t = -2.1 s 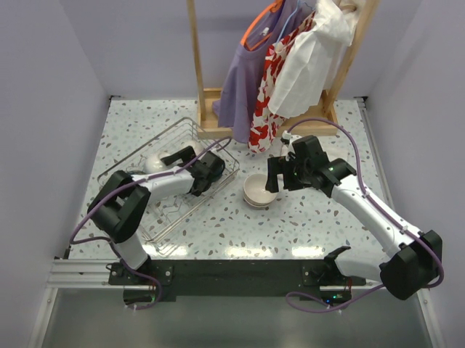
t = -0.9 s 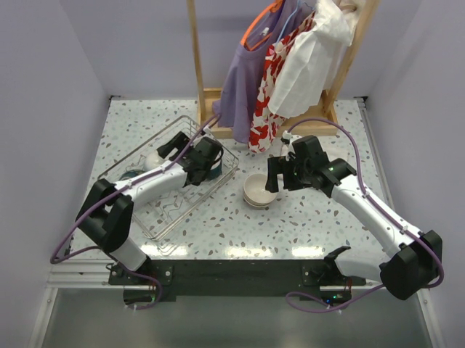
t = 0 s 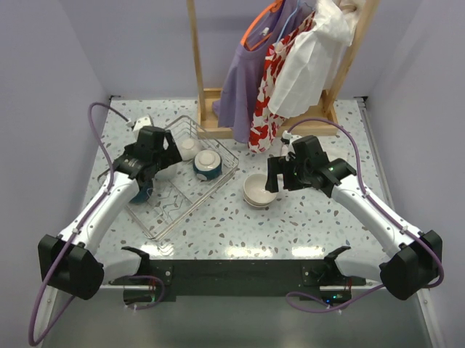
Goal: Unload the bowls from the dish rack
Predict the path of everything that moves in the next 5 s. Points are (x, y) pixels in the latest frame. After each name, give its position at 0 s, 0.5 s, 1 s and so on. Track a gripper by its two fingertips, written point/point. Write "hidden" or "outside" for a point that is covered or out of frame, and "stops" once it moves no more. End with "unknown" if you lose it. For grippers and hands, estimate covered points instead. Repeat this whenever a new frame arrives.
white bowl: (164, 167) hidden (164, 165) (164, 165) (164, 165) (164, 165) (164, 165) (165, 164) (167, 162) (169, 156) (170, 158)
robot's left gripper: (150, 164)/(174, 155) (153, 181)/(170, 162) (152, 181)/(166, 160) (155, 179)/(166, 158) (157, 177)/(167, 156) (156, 177)/(165, 159) (157, 177)/(165, 156) (157, 177)/(164, 158) (157, 173)/(165, 155) (156, 164)/(168, 147) (155, 149)/(174, 142)

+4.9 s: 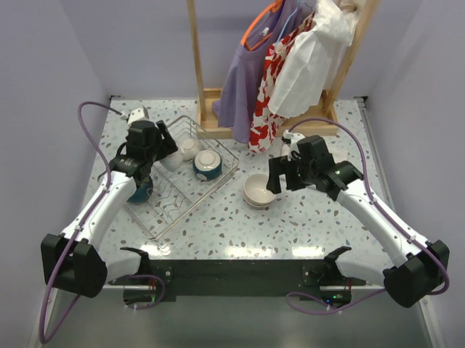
white bowl: (169, 157) (179, 165) (179, 165) (178, 161) (178, 161) (177, 161) (175, 158) hidden hidden hidden hidden
robot's left gripper: (155, 149)/(173, 142) (171, 144)/(172, 144) (173, 154)/(188, 151) (185, 164)/(199, 165) (188, 166)/(196, 168) (192, 170)/(194, 171) (192, 167)/(193, 167) (213, 155)/(214, 155) (259, 193)/(259, 193) (262, 210)/(263, 210) (264, 211)/(264, 212)
robot's right gripper: (268, 187)/(290, 181) (265, 185)/(287, 181) (264, 184)/(286, 181) (263, 185)/(286, 181) (263, 185)/(285, 181) (263, 185)/(285, 181) (263, 185)/(285, 181) (267, 180)/(290, 177) (287, 169)/(313, 170) (277, 167)/(298, 170) (260, 181)/(281, 179)

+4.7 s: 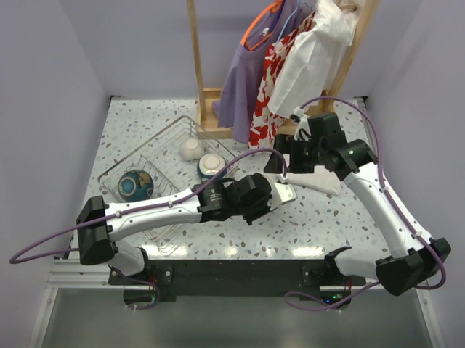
white bowl: hidden hidden hidden (281, 191) (302, 193) (298, 198) stops
robot's left gripper: (263, 210)/(263, 211) (265, 211)/(265, 211) (266, 212)/(266, 213) (258, 179)/(272, 206) (212, 152)/(236, 166) (194, 156)/(220, 164) (188, 160)/(215, 165) (187, 160)/(213, 162) (182, 168)/(205, 163) (189, 173)/(207, 165) (196, 172)/(213, 163)
robot's right gripper: (265, 170)/(286, 170) (260, 184)/(280, 181) (273, 190)/(274, 189) (293, 188)/(294, 188) (321, 203)/(322, 203) (311, 206)/(312, 206) (305, 202)/(317, 207) (308, 184)/(332, 193) (299, 176)/(322, 183) stops

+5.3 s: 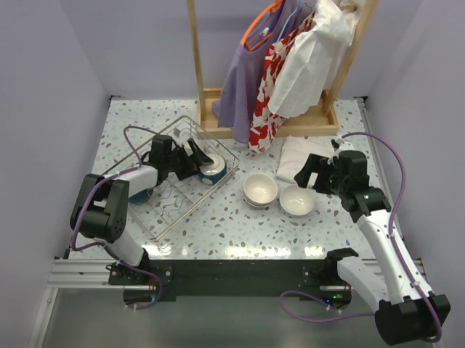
teal and white bowl: (212, 169) (212, 169) (214, 168) (216, 167) (214, 165) (206, 165) (201, 164) (208, 168) (206, 167) hidden hidden
robot's left gripper: (197, 172)/(212, 162) (198, 172)/(210, 161) (199, 171)/(209, 161) (201, 170)/(210, 160) (201, 170)/(211, 160) (191, 165)/(204, 159) (186, 160)/(201, 160) (191, 156)/(208, 164) (192, 155)/(208, 169) (199, 159)/(213, 176) (203, 161)/(214, 179)
robot's right gripper: (296, 177)/(318, 181) (296, 177)/(318, 182) (296, 177)/(318, 182) (296, 177)/(318, 182) (294, 178)/(315, 182) (281, 176)/(302, 178) (265, 171)/(285, 173) (250, 165)/(271, 169) (232, 150)/(255, 154) (217, 152)/(240, 156) (208, 150)/(230, 154)

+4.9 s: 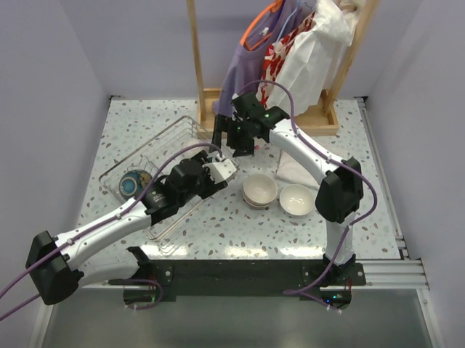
robot's left gripper: (202, 161)/(214, 179) (203, 162)/(214, 180) (203, 161)/(212, 180) (201, 158)/(211, 177) (197, 162)/(208, 179) (192, 162)/(205, 178) (181, 164)/(197, 176) (181, 149)/(201, 156) (180, 155)/(200, 153) (180, 168)/(198, 159) (179, 166)/(197, 155)
robot's right gripper: (210, 151)/(233, 155) (207, 160)/(227, 162) (213, 160)/(220, 160) (206, 159)/(224, 159) (206, 161)/(223, 162) (213, 148)/(234, 149) (232, 136)/(255, 138) (242, 156)/(265, 155) (221, 178)/(241, 163) (199, 189)/(218, 168) (191, 188)/(209, 168)

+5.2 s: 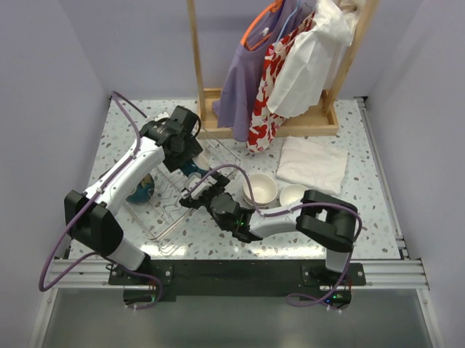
teal and white bowl: (195, 165) (193, 165) (192, 165) (191, 170) (192, 169) (202, 152) (230, 151) (261, 167) (264, 181) (262, 183) (262, 185)
robot's left gripper: (178, 166)/(195, 155) (179, 166)/(196, 154) (178, 165)/(194, 151) (187, 153)/(188, 151) (161, 138)/(182, 124) (117, 130)/(148, 118) (123, 149)/(154, 146) (144, 159)/(173, 161) (150, 162)/(177, 164) (152, 163)/(179, 165) (153, 164)/(180, 164)
robot's right gripper: (190, 185)/(209, 167) (192, 173)/(209, 162) (197, 165)/(205, 161) (201, 160)/(202, 160) (205, 160)/(206, 159) (216, 138)/(218, 138) (252, 141)/(254, 140) (282, 168)/(284, 168) (275, 186)/(276, 186) (265, 186)/(275, 186) (269, 189)/(285, 188)

